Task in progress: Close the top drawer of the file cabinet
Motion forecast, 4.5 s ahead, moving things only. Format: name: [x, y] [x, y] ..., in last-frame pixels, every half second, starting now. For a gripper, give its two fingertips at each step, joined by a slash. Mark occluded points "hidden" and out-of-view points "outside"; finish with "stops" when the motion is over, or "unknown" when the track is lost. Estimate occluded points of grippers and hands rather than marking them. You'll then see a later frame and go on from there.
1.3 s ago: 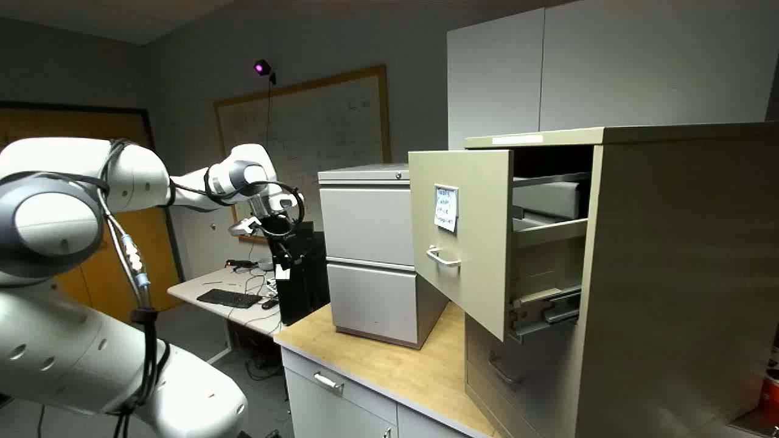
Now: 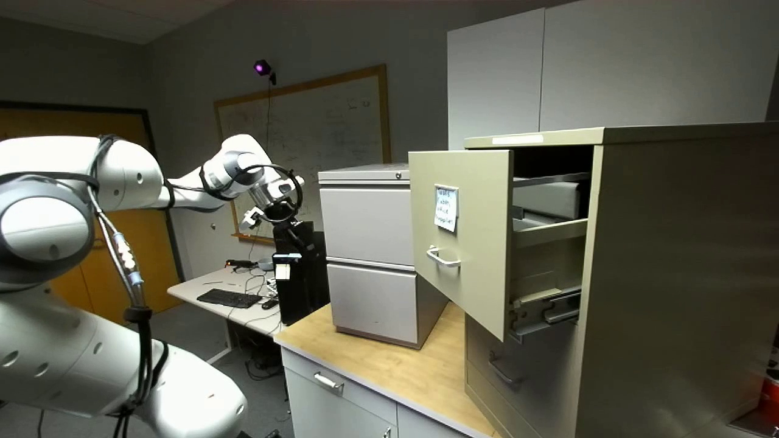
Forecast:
beige file cabinet drawer: [492, 236] [492, 236] [492, 236] [492, 236] [492, 236] [493, 236] [500, 235] [510, 231] [518, 228] [522, 226]
gripper: [314, 255]/[305, 256] [333, 242]/[333, 242] [356, 245]/[356, 245] [391, 240]/[391, 240] [411, 227]/[411, 226] [421, 224]/[421, 224] [428, 223]/[428, 223] [444, 222]/[444, 221] [457, 220]/[457, 220] [467, 219]/[467, 219]

